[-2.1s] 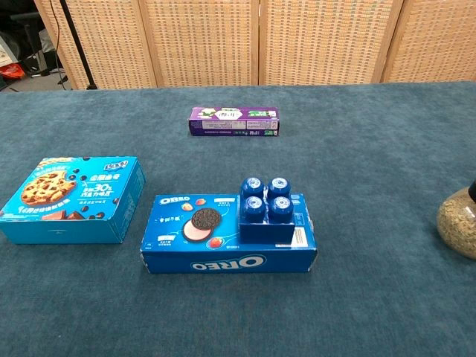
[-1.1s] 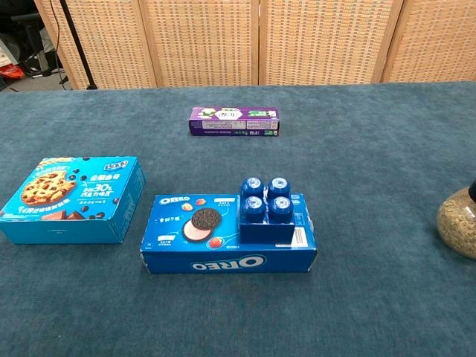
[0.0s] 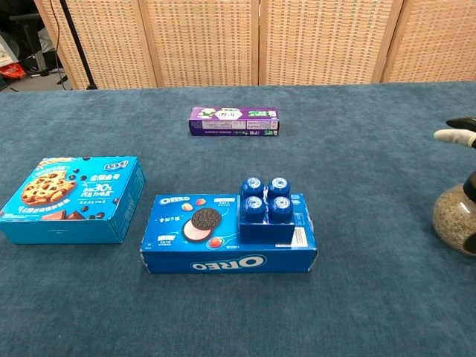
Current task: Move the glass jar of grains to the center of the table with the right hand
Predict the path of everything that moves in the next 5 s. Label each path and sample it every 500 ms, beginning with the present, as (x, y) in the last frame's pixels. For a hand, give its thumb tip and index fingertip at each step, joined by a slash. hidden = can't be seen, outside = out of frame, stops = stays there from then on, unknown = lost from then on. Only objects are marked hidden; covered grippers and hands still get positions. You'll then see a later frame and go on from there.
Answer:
glass jar of grains with black lid: (469, 214) (468, 196) (475, 176) (475, 165) (475, 162) (475, 162) (475, 162) (475, 162) (467, 160) (442, 156) (414, 154)
right robot hand: (467, 139)/(435, 135) (451, 130)/(424, 127) (451, 120)/(429, 118) (454, 102)/(434, 101) (459, 75)/(435, 76) outside outside outside outside outside (467, 133)/(443, 138)

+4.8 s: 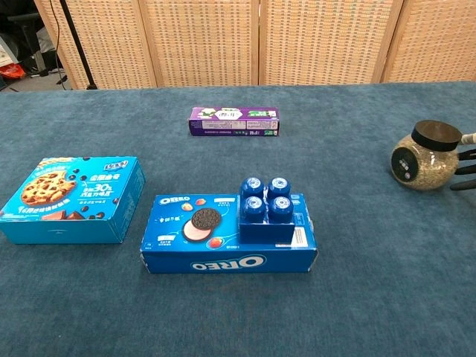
glass jar of grains with black lid: (426, 155) (396, 152) (363, 152) (332, 154) (300, 155) (272, 154) (247, 158) (236, 159) (231, 158) stops
right robot hand: (475, 135)/(457, 140) (454, 129)/(423, 135) (411, 132)/(388, 135) (372, 135)/(356, 138) (334, 136)/(321, 140) (301, 133)/(291, 137) (271, 141)/(265, 143) (264, 134)/(260, 137) (288, 112)/(280, 114) (335, 80)/(322, 69) outside

